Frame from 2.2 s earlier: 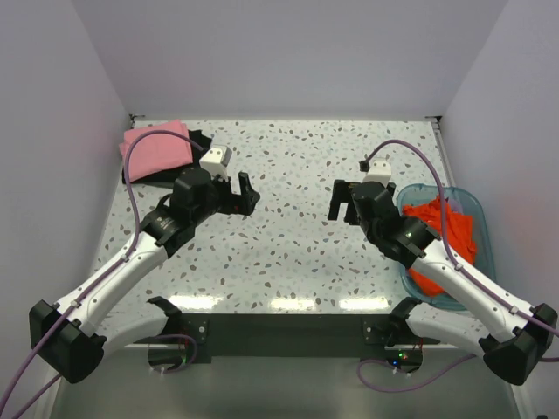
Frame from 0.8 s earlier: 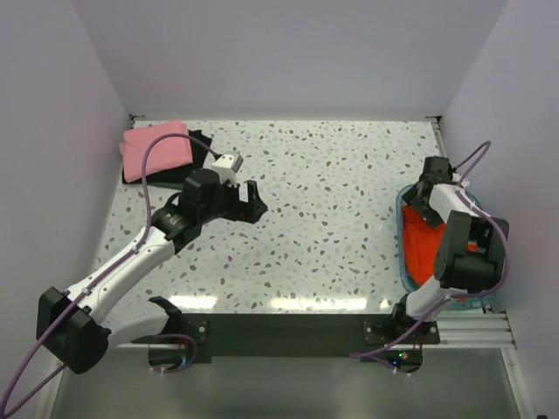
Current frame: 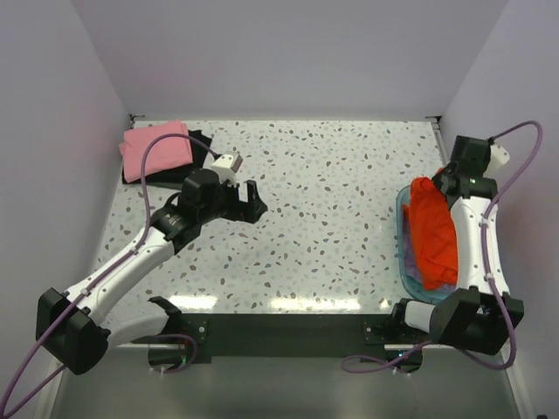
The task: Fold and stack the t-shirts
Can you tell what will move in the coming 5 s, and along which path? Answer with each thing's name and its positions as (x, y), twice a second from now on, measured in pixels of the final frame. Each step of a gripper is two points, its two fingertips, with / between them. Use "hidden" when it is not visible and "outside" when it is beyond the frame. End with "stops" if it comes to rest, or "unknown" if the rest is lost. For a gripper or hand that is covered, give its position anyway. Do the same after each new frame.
orange t-shirt: (436, 231) (405, 152) (317, 148) (249, 214) (249, 214) (253, 213) (276, 210) (299, 209) (310, 206) (304, 193) (309, 177)
robot's left gripper: (239, 200)/(266, 207) (235, 192)/(263, 198) (214, 176)/(245, 178) (202, 203)/(228, 198) (184, 234)/(206, 222) (191, 243)/(207, 234) (207, 242)/(231, 233) (239, 233)/(259, 229) (264, 223)/(277, 221) (269, 221)/(269, 221) (221, 150)/(221, 150)
robot's right gripper: (444, 184)/(444, 184) (451, 85)/(451, 85) (306, 79)/(307, 79) (332, 194)/(354, 201) (288, 212)/(310, 213) (308, 203)/(308, 203) (334, 186)/(334, 186) (346, 165)/(346, 165) (346, 149)/(346, 149) (346, 131)/(346, 131) (394, 114)/(394, 114)

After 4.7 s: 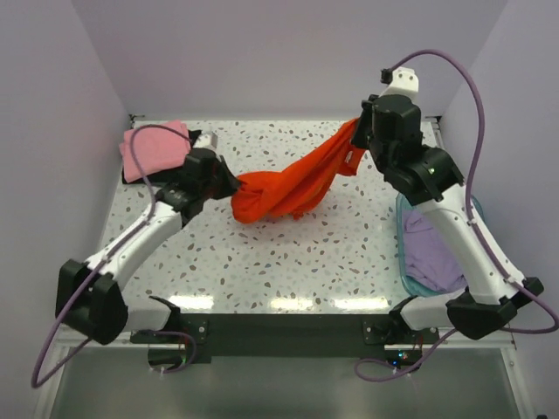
orange t-shirt: (299, 182) (317, 174) (304, 181) (300, 183) (300, 183) (299, 183) (296, 184) (291, 185) (285, 187) (284, 187) (282, 192)
robot's left gripper: (241, 184)/(241, 184) (223, 155)/(223, 155) (221, 154)/(241, 148) (209, 208)/(220, 203) (219, 219)/(233, 212) (232, 210)/(235, 208) (204, 198)/(204, 198) (189, 205)/(189, 205) (183, 205)/(183, 205) (174, 205)/(174, 205) (174, 210)/(174, 210)
robot's right gripper: (359, 120)/(359, 120) (399, 104)/(399, 104) (346, 124)/(371, 130) (354, 168)/(378, 176) (348, 190)/(369, 195) (349, 193)/(369, 198) (352, 205)/(371, 209) (346, 209)/(360, 210) (352, 206)/(352, 206) (373, 201)/(377, 202) (358, 209)/(372, 213)

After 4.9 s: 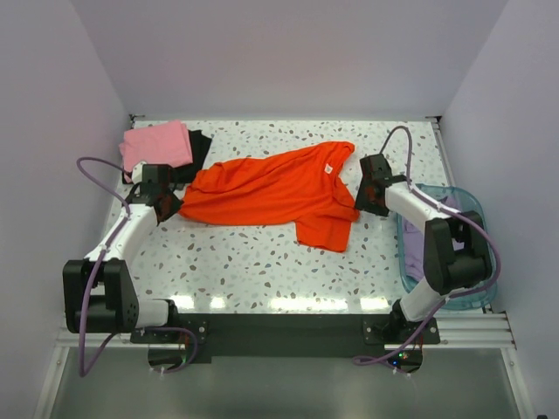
orange t-shirt: (282, 192) (282, 192) (283, 193) (288, 189) (291, 192) (290, 166) (282, 89) (287, 166) (289, 176) stops
robot's left gripper: (173, 209)/(173, 209) (174, 210)/(174, 210) (175, 209)/(175, 209) (170, 198)/(170, 198) (136, 135)/(136, 135) (173, 94)/(173, 94) (169, 68)/(169, 68) (192, 202)/(192, 202) (193, 206)/(193, 206) (194, 216)/(194, 216) (194, 217)/(194, 217)
robot's right gripper: (362, 209)/(376, 213) (348, 214)/(361, 218) (352, 216)/(352, 216) (378, 171)/(378, 171) (431, 121)/(431, 121) (369, 71)/(369, 71) (389, 69)/(389, 69) (366, 190)/(366, 190) (365, 201)/(382, 209) (369, 226)/(379, 231) (367, 230)/(377, 234)

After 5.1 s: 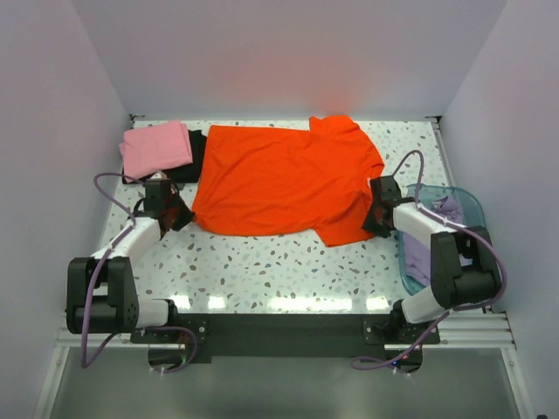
robot's left gripper: (194, 217)/(194, 217) (189, 222)/(189, 222) (185, 239)/(185, 239) (185, 231)/(185, 231) (188, 209)/(188, 209) (190, 195)/(190, 195) (193, 187)/(193, 187) (196, 184)/(196, 184) (202, 176)/(202, 176) stops
robot's right gripper: (367, 230)/(375, 233) (376, 223)/(376, 223) (373, 256)/(373, 256) (372, 246)/(372, 246) (367, 205)/(367, 205) (369, 187)/(369, 187) (369, 181)/(369, 181) (370, 171)/(370, 171) (369, 165)/(369, 165) (368, 169)/(368, 169) (371, 170)/(371, 170)

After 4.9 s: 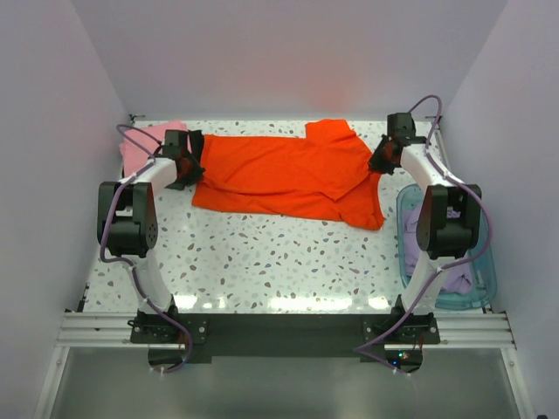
robot's left gripper: (201, 178)/(201, 178) (200, 178)/(200, 178) (198, 173)/(208, 166) (198, 181)/(204, 177) (210, 201)/(212, 200) (205, 205)/(206, 204) (199, 212)/(200, 212) (200, 197)/(201, 196) (209, 189)/(210, 189) (212, 185)/(213, 184) (215, 176)/(218, 174)
robot's right gripper: (371, 169)/(371, 169) (372, 174)/(372, 174) (367, 164)/(372, 167) (358, 167)/(370, 173) (330, 188)/(344, 192) (333, 199)/(336, 199) (328, 173)/(330, 174) (328, 184)/(346, 188) (333, 210)/(349, 213) (341, 214)/(356, 218) (347, 218)/(362, 222)

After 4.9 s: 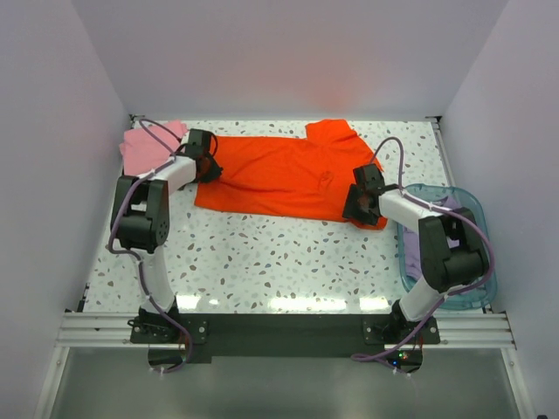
orange t-shirt: (293, 175) (293, 175) (293, 175) (293, 175) (293, 175) (292, 178) (289, 187) (285, 205) (279, 224) stops
robot's left gripper: (215, 178)/(217, 176) (207, 169)/(216, 162) (186, 188)/(198, 178) (195, 213)/(208, 202) (198, 208)/(206, 201) (198, 205)/(198, 205) (188, 210)/(188, 210) (174, 241)/(174, 241) (159, 240)/(171, 225) (178, 187)/(192, 180) (190, 165)/(202, 163)
robot's right gripper: (347, 217)/(362, 222) (346, 218)/(364, 223) (349, 208)/(370, 215) (361, 215)/(383, 225) (362, 217)/(383, 227) (372, 223)/(377, 225) (378, 220)/(378, 220) (381, 237)/(381, 237) (371, 227)/(395, 241) (344, 185)/(368, 192) (340, 163)/(362, 168)

